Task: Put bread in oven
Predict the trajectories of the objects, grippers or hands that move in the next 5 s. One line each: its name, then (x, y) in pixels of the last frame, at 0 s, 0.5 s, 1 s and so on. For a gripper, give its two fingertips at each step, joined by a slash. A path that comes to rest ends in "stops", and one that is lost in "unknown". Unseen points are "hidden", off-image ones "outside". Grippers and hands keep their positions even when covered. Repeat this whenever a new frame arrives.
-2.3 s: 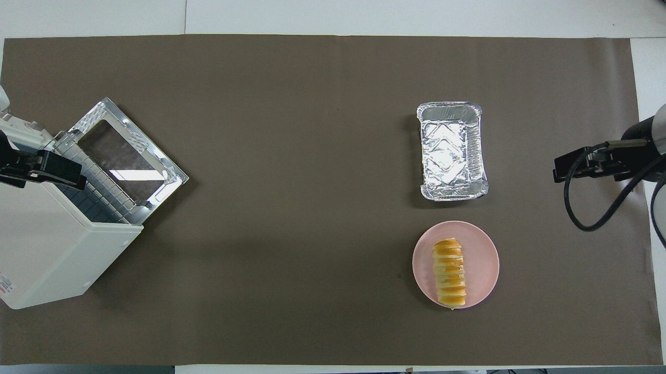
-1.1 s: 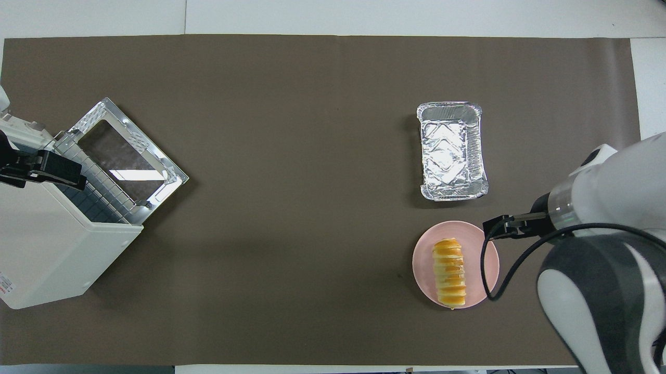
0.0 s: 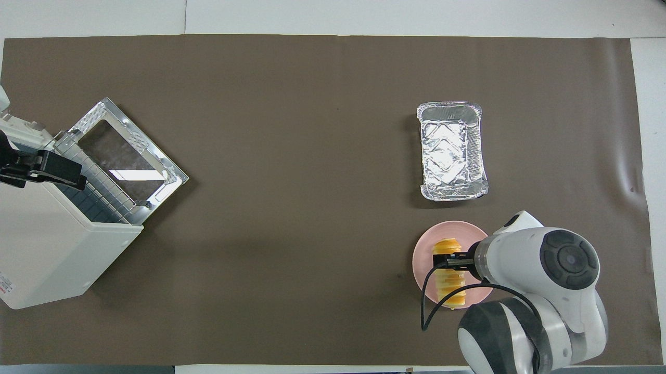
yellow ridged bread roll: (450, 273) (450, 273) (448, 273) (465, 260) (480, 238) (481, 184) (469, 161) (456, 158) (446, 156) stops
robot's right gripper: (470, 261)/(432, 261) (463, 262)/(427, 262) (452, 263)/(436, 263) (461, 259)/(456, 259) (491, 198)/(486, 198) (473, 161)/(469, 161) (462, 143)/(458, 143) (449, 142)/(445, 142) (450, 148)/(440, 148) (496, 140)/(459, 140) (503, 153)/(468, 153)

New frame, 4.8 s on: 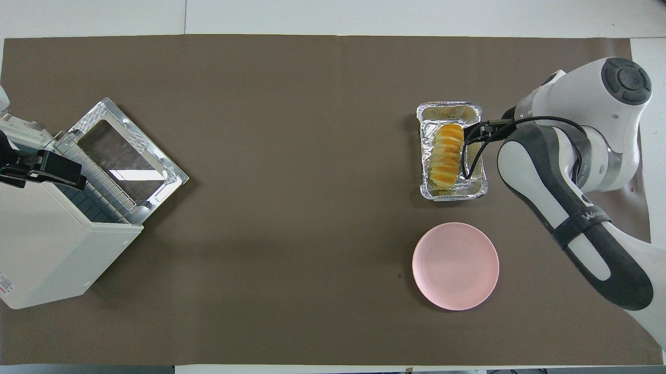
yellow ridged bread roll: (446, 156) (446, 156) (447, 156) (432, 143) (374, 144) (309, 172) (293, 184) stops
aluminium foil tray: (452, 151) (452, 151) (452, 150) (436, 136) (374, 139) (306, 166) (290, 180) stops
robot's left gripper: (78, 182)/(20, 180) (78, 182)/(20, 180) (78, 182)/(20, 180) (78, 182)/(20, 180) (78, 182)/(20, 180) (78, 182)/(20, 180) (78, 182)/(20, 180) (78, 182)/(20, 180) (78, 182)/(21, 180) (151, 179)/(95, 177) (293, 155)/(245, 162)
robot's right gripper: (508, 146)/(472, 147) (500, 159)/(466, 159) (489, 163)/(473, 163) (476, 151)/(475, 151) (398, 154)/(397, 154) (329, 182)/(328, 182) (320, 193)/(317, 193) (370, 179)/(336, 174) (480, 157)/(436, 157) (554, 174)/(503, 177) (567, 186)/(516, 189)

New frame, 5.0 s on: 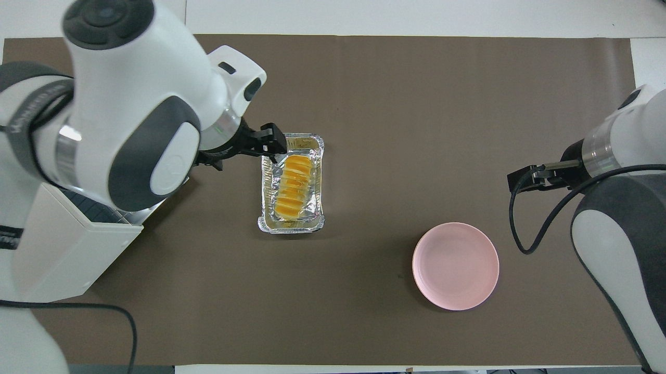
yellow ridged bread roll: (293, 187) hidden hidden hidden hidden hidden (263, 187) (161, 168) (135, 170) (94, 177) (80, 183)
aluminium foil tray: (290, 183) (290, 183) (290, 183) (290, 183) (290, 183) (288, 184) (259, 180) (158, 165) (133, 167) (93, 173) (79, 178)
robot's left gripper: (300, 155)/(252, 162) (342, 174)/(301, 180) (339, 187)/(303, 192) (337, 190)/(312, 193) (326, 192)/(313, 193) (317, 190)/(317, 190) (264, 160)/(263, 160) (180, 148)/(179, 148) (147, 146)/(146, 146) (115, 155)/(115, 156) (102, 167)/(101, 167)
robot's right gripper: (568, 186)/(516, 189) (585, 185)/(533, 186) (585, 185)/(533, 187) (585, 186)/(533, 187) (585, 186)/(533, 187) (589, 190)/(537, 191) stops

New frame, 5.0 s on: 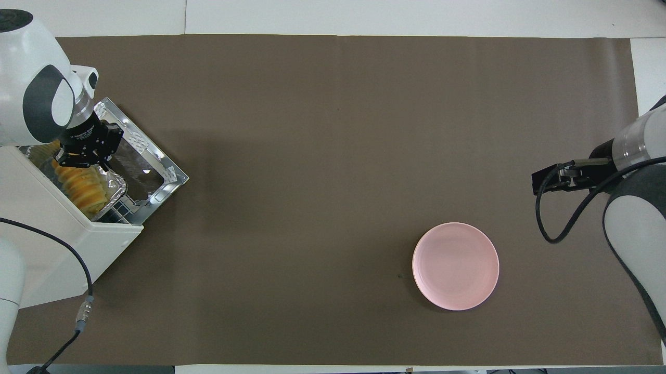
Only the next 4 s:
robot's left gripper: (101, 167)/(100, 167) (94, 172)/(93, 172) (91, 175)/(90, 176) (105, 157)/(66, 171) (105, 143)/(55, 151) (122, 154)/(67, 157) (93, 177)/(34, 180) (45, 215)/outside (75, 203)/(17, 203)

